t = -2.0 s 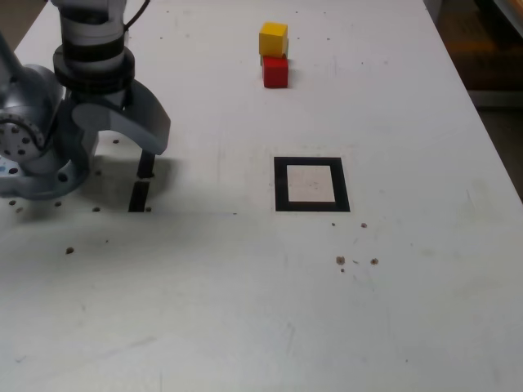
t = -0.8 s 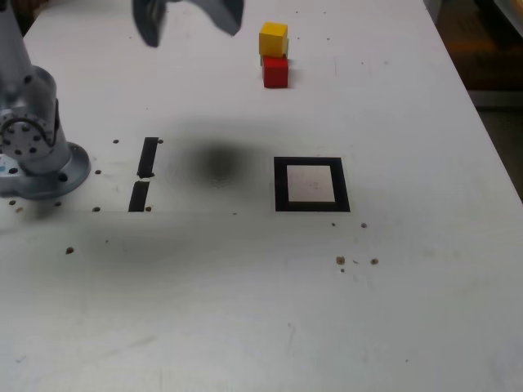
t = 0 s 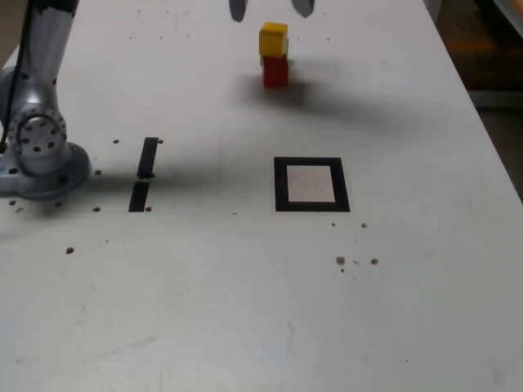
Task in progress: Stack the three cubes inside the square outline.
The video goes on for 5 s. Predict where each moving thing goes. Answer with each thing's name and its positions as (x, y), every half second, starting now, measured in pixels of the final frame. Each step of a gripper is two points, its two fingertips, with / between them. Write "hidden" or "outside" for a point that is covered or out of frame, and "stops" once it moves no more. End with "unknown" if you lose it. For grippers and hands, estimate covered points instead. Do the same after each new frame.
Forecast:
yellow cube: (274, 39) (274, 39) (269, 40) (275, 22) (304, 77) (317, 113) (317, 118) stops
red cube: (275, 71) (275, 71) (275, 71) (275, 71) (275, 71) (275, 71) (275, 71) (275, 71) (275, 71) (270, 72) (266, 53)
gripper: (303, 35)/(245, 14) (291, 62)/(244, 43) (277, 57)/(256, 50) (281, 38)/(265, 34) (310, 91)/(293, 86) (326, 130)/(306, 123) (351, 134)/(295, 115) (303, 58)/(246, 49) (287, 81)/(244, 71) (282, 84)/(257, 80) (264, 63)/(252, 62)

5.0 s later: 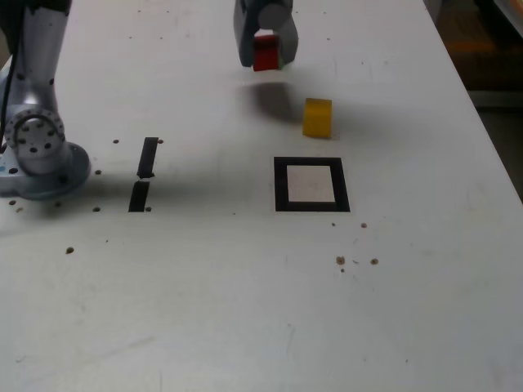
yellow cube: (317, 118) (317, 118) (317, 118) hidden hidden hidden (317, 118) (317, 118) (317, 118) (316, 118) (310, 97)
red cube: (266, 53) (262, 78) (294, 133) (308, 162) (308, 168) (308, 172) stops
gripper: (264, 63)/(252, 62) (263, 92)/(249, 90) (304, 158)/(290, 155) (308, 177)/(292, 173) (340, 191)/(287, 178) (352, 144)/(285, 132) (321, 51)/(262, 37) (330, 54)/(270, 39) (354, 144)/(296, 128) (325, 136)/(295, 128) (311, 117)/(299, 115)

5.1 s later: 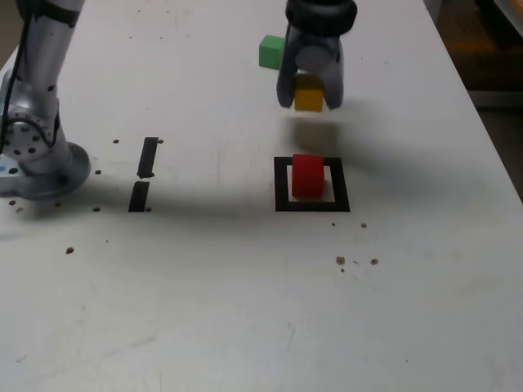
yellow cube: (309, 92) (306, 117) (307, 136) (308, 154) stops
green cube: (273, 52) (273, 52) (273, 52) (273, 52) (273, 52) (273, 52) (273, 52) (273, 52) (272, 52) (269, 51) (272, 5)
gripper: (308, 105)/(296, 102) (302, 126)/(288, 123) (303, 156)/(289, 153) (306, 168)/(289, 164) (339, 173)/(288, 162) (336, 152)/(272, 138) (308, 49)/(248, 36) (291, 50)/(243, 30) (282, 69)/(254, 57) (274, 63)/(261, 58) (278, 16)/(261, 12)

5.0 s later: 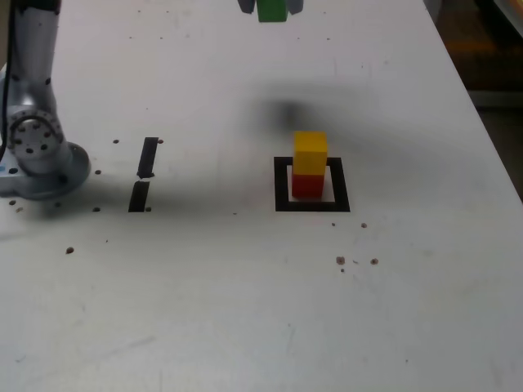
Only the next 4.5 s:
green cube: (272, 5) (272, 65) (288, 92) (303, 119) (308, 126) stops
gripper: (278, 16)/(261, 12) (279, 79)/(258, 76) (305, 136)/(285, 130) (308, 138)/(288, 133) (315, 134)/(291, 128) (343, 149)/(291, 136) (356, 127)/(283, 112) (250, 73)/(175, 56) (188, 131)/(119, 115) (173, 147)/(106, 133)

